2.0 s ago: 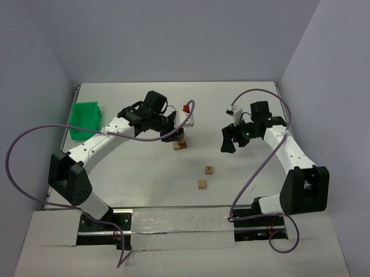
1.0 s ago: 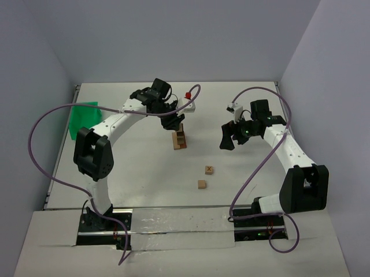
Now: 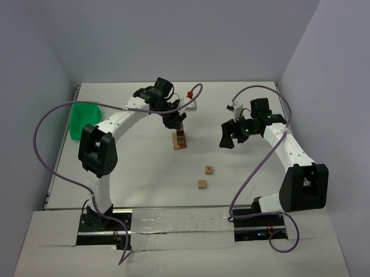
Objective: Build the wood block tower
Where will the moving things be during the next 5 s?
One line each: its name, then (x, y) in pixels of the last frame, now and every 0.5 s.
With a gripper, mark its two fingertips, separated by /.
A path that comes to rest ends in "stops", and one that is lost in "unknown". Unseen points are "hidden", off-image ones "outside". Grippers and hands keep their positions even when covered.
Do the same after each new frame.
wooden cube marked X: (209, 170) (209, 170) (209, 170) (209, 170) (209, 170) hidden (208, 167) (200, 144) (188, 126) (181, 120) (180, 121)
left gripper: (180, 129)/(185, 120) (180, 129)/(185, 120) (179, 130)/(186, 119) (166, 130)/(175, 120) (140, 130)/(150, 126) (140, 130)/(151, 126) (140, 130)/(151, 126) (138, 127)/(147, 124) (134, 125)/(144, 122) stops
right gripper: (220, 147)/(233, 148) (220, 147)/(233, 148) (219, 147)/(233, 148) (215, 154)/(228, 155) (208, 169)/(219, 169) (205, 170)/(217, 175) (205, 167)/(214, 170) (197, 143)/(206, 147) (185, 123)/(192, 129) (179, 117)/(186, 124) (177, 118)/(184, 124)

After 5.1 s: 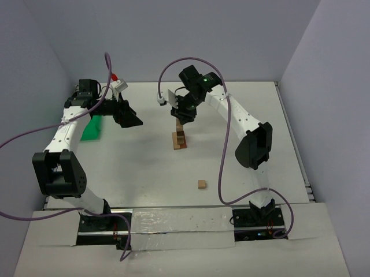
left gripper: (134, 126)/(143, 123) (134, 126)/(143, 123) (134, 126)/(143, 123) (134, 126)/(143, 123) (134, 126)/(143, 123) (134, 126)/(143, 123) (134, 126)/(143, 123) (134, 126)/(143, 123) (134, 126)/(143, 123) (138, 126)/(141, 119) (160, 144)/(157, 129)
right gripper: (176, 118)/(184, 124) (176, 119)/(184, 126) (176, 119)/(184, 126) (176, 119)/(183, 125) (175, 119)/(183, 126) (175, 119)/(183, 126) (175, 120)/(183, 126) (175, 120)/(183, 126) (172, 123)/(184, 128) (176, 121)/(192, 126) (201, 123)/(216, 128)

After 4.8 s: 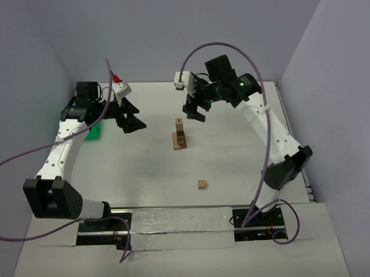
plain wooden cube: (202, 184) (202, 184) (202, 184) (202, 184) (196, 169) (186, 142) (172, 104) (175, 109) (177, 115) stops
left gripper: (146, 126)/(139, 111) (188, 176)/(191, 163) (192, 181)/(197, 171) (197, 186)/(204, 179) (193, 173)/(200, 166) (184, 146)/(188, 137) (170, 108)/(172, 98) (174, 112)/(177, 103) (176, 117)/(181, 109) (177, 119)/(182, 111) (179, 119)/(184, 111)
right gripper: (187, 117)/(204, 121) (227, 135)/(239, 141) (234, 137)/(246, 144) (241, 139)/(252, 146) (242, 140)/(254, 147) (240, 140)/(253, 147) (236, 141)/(249, 147) (234, 142)/(248, 147) stops

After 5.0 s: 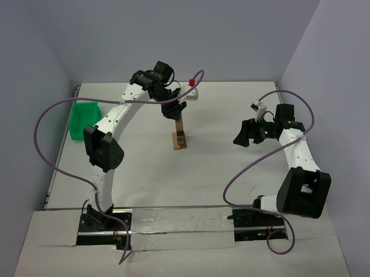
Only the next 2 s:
left gripper: (179, 119)/(184, 111) (179, 120)/(184, 111) (179, 124)/(188, 109) (141, 117)/(135, 98) (125, 123)/(117, 104)
right gripper: (233, 143)/(247, 147) (233, 143)/(247, 147) (232, 143)/(246, 147) (220, 134)/(233, 139) (217, 133)/(227, 138)

